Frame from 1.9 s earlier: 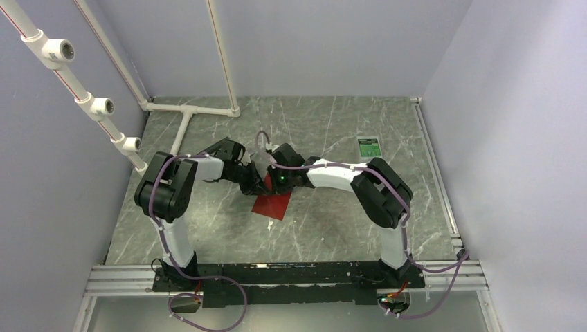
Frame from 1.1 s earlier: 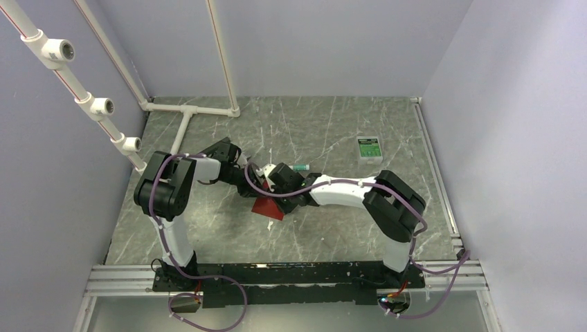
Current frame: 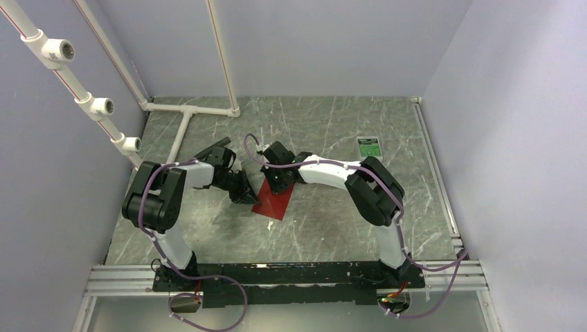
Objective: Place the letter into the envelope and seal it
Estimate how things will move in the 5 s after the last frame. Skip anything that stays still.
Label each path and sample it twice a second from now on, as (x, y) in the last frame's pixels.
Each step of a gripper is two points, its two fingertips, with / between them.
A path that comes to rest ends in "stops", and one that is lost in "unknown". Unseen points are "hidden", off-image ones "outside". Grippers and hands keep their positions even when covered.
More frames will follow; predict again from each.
red envelope: (274, 195) (274, 195) (274, 195) (274, 195) (274, 195) (269, 195) (261, 195) (254, 195) stops
robot's left gripper: (259, 203)/(259, 203) (259, 203)/(259, 203) (259, 204)/(259, 204) (259, 203)/(259, 202) (280, 189)/(287, 187) (291, 197)/(299, 197) (278, 191)/(289, 191) (253, 170)/(276, 167) (241, 165)/(260, 158) stops
robot's right gripper: (272, 192)/(273, 191) (268, 192)/(269, 191) (274, 188)/(274, 187) (292, 181)/(293, 181) (321, 175)/(323, 175) (335, 178)/(337, 179) (328, 176)/(334, 176) (306, 170)/(321, 163) (300, 171)/(306, 166) (303, 171)/(304, 171) (290, 159)/(298, 151)

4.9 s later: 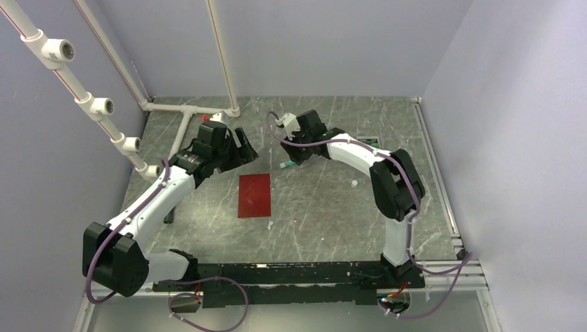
green and white glue stick: (290, 163) hidden hidden (274, 141) hidden hidden hidden hidden hidden (282, 125) (279, 122)
robot's left gripper: (237, 163)/(256, 155) (231, 170)/(252, 163) (229, 169)/(250, 162) (228, 169)/(249, 161) (226, 169)/(247, 161) (225, 170)/(246, 161) (224, 171)/(245, 163) (223, 174)/(245, 166) (230, 169)/(252, 161) (256, 138)/(272, 133) (269, 118)/(274, 117)
robot's right gripper: (292, 160)/(300, 151) (285, 162)/(291, 152) (284, 158)/(293, 149) (273, 151)/(290, 145) (268, 135)/(288, 131) (275, 138)/(292, 134) (277, 138)/(294, 132) (279, 136)/(286, 132) (289, 147)/(292, 145) (282, 128)/(285, 126) (276, 126)/(277, 125)

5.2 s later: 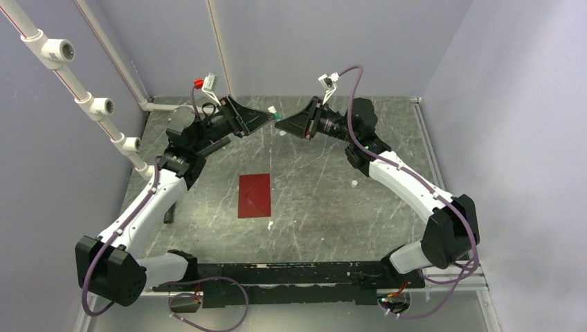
green and white glue stick: (277, 120) (276, 122) (276, 123) (276, 122) (276, 119) (276, 116) (276, 115) (274, 115) (265, 116) (261, 117) (272, 118)
robot's left gripper: (270, 115)/(274, 115) (273, 117)/(276, 117) (276, 117)/(278, 116) (277, 116)/(278, 116) (277, 117)/(279, 116) (280, 117)/(280, 117) (279, 115)/(280, 115) (278, 115)/(278, 115) (268, 114)/(269, 113) (258, 122)/(259, 121) (275, 117)/(276, 117)
robot's right gripper: (275, 124)/(277, 123) (274, 125)/(275, 124) (274, 127)/(275, 125) (276, 134)/(278, 133) (276, 129)/(277, 129) (276, 129)/(277, 127) (277, 132)/(278, 131) (277, 127)/(277, 127) (270, 126)/(273, 123) (258, 137)/(268, 127) (282, 133)/(289, 126)

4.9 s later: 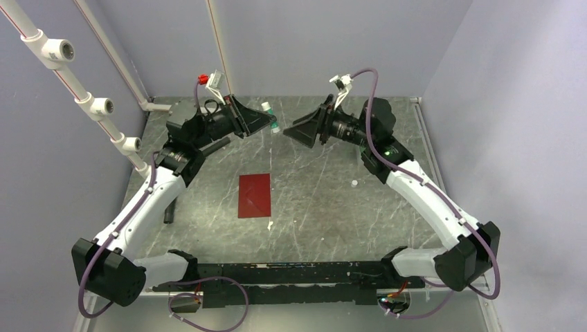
green and white glue stick: (271, 117) (270, 113) (265, 105) hidden (264, 118) (263, 117) (258, 113) (255, 112) (261, 116) (263, 118) (259, 121)
robot's left gripper: (274, 117)/(275, 117) (279, 118)/(279, 119) (270, 105)/(271, 105) (252, 114)/(253, 113) (265, 117)/(267, 116) (276, 122)/(277, 123) (270, 111)/(271, 111) (257, 117)/(259, 116) (263, 118)/(265, 118) (266, 117)/(267, 117) (269, 117)/(271, 117)
robot's right gripper: (284, 130)/(293, 122) (280, 133)/(280, 131) (272, 118)/(273, 117) (258, 123)/(260, 121) (278, 120)/(288, 112) (273, 138)/(273, 135) (265, 126)/(266, 124) (258, 129)/(262, 127) (257, 132)/(267, 126) (264, 128)/(265, 127) (264, 128)/(265, 128)

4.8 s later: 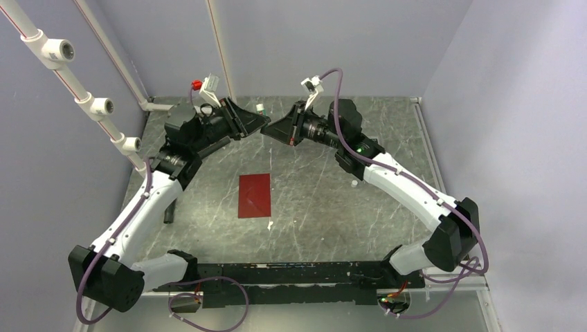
green and white glue stick: (262, 118) (255, 124) (251, 132) (252, 142) (254, 143) (256, 144) (267, 148) (269, 146) (270, 146) (271, 150) (270, 153)
small translucent glue cap: (354, 183) (354, 183) (354, 183) (354, 183) (352, 182) (349, 182) (314, 140) (294, 140) (281, 140) (280, 143) (279, 147)
robot's left gripper: (267, 119)/(269, 118) (267, 118)/(270, 118) (248, 138)/(252, 138) (253, 142)/(257, 142) (254, 143)/(257, 142) (256, 144)/(260, 144) (271, 148)/(273, 151) (273, 148)/(274, 152) (276, 148)/(277, 152) (277, 150)/(278, 154) (275, 153)/(276, 158)
robot's right gripper: (263, 129)/(264, 129) (266, 129)/(271, 128) (334, 152)/(352, 157) (348, 180)/(363, 184) (352, 183)/(359, 184) (352, 182)/(356, 183) (312, 133)/(314, 133) (290, 133)/(291, 132) (283, 139)/(285, 138) (281, 140)/(283, 139) (279, 149)/(282, 148)

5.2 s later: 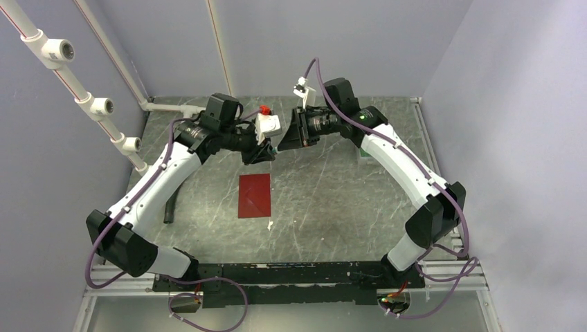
green and white glue stick: (269, 154) (267, 157) (266, 160) (269, 165) (272, 170) (274, 177) (276, 176) (276, 169) (276, 169) (274, 171) (273, 175)
small translucent glue cap: (278, 149) (275, 152) (274, 156) (278, 160) (281, 166) (284, 172) (286, 172) (285, 167) (285, 167) (283, 170) (283, 173)
robot's left gripper: (274, 153)/(275, 157) (273, 157)/(274, 162) (270, 160)/(271, 165) (271, 168)/(272, 173) (272, 151)/(277, 167) (272, 150)/(278, 172) (272, 160)/(276, 180) (275, 164)/(278, 179) (277, 174)/(278, 178) (276, 178)/(276, 182) (275, 182)/(276, 185)
robot's right gripper: (278, 149)/(281, 148) (276, 155)/(279, 155) (270, 160)/(273, 160) (273, 167)/(275, 168) (281, 163)/(284, 165) (284, 172)/(287, 173) (286, 170)/(289, 171) (284, 166)/(286, 168) (283, 166)/(286, 167) (281, 170)/(283, 172) (278, 172)/(280, 175)

